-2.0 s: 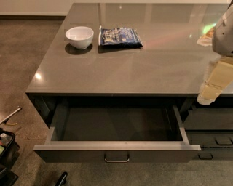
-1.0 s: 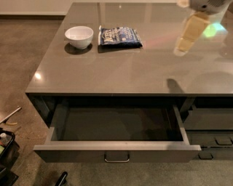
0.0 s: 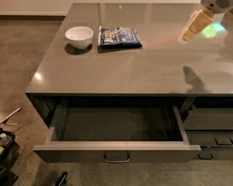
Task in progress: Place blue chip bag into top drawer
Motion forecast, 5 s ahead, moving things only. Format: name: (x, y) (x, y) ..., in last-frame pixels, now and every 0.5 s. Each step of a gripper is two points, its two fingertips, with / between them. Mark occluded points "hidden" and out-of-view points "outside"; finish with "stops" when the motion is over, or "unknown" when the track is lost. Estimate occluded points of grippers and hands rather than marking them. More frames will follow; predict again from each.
robot gripper with yellow fingers: (181, 41)/(187, 0) (177, 33)/(186, 0) (177, 33)/(187, 0) (159, 36)/(171, 2) (145, 38)/(159, 8) (140, 44)/(152, 17) (134, 47)/(145, 23) (128, 49)/(139, 27) (123, 51)/(133, 29) (123, 52)/(131, 31) (121, 51)/(129, 33)

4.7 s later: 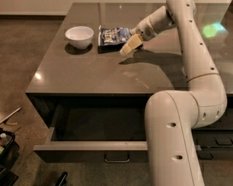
blue chip bag: (120, 39) (118, 41) (116, 42) (114, 42) (113, 43) (117, 44) (129, 46) (142, 33) (156, 15) (154, 23) (150, 32)
robot gripper with yellow fingers: (122, 53)/(130, 31) (121, 50)/(128, 33) (121, 49)/(126, 36) (121, 48)/(124, 39) (121, 47)/(123, 43) (125, 46)/(127, 42) (137, 44)/(139, 41) (152, 30)/(152, 27) (169, 12)/(169, 8) (168, 20)/(167, 16) (163, 28)/(163, 25)

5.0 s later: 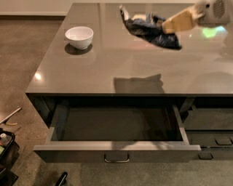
blue chip bag: (150, 32) (148, 56) (145, 80) (142, 98) (138, 104) (131, 114) (126, 124) (124, 126) (123, 126) (122, 128) (121, 129)
robot gripper with yellow fingers: (163, 28)/(163, 25) (160, 54)/(160, 50) (157, 79)/(157, 76) (153, 98)/(153, 95) (149, 104)/(149, 101) (142, 116)/(142, 113) (135, 125)/(135, 122) (132, 126)/(133, 123) (132, 126)/(132, 123) (127, 124)/(131, 126) (123, 123)/(129, 128)

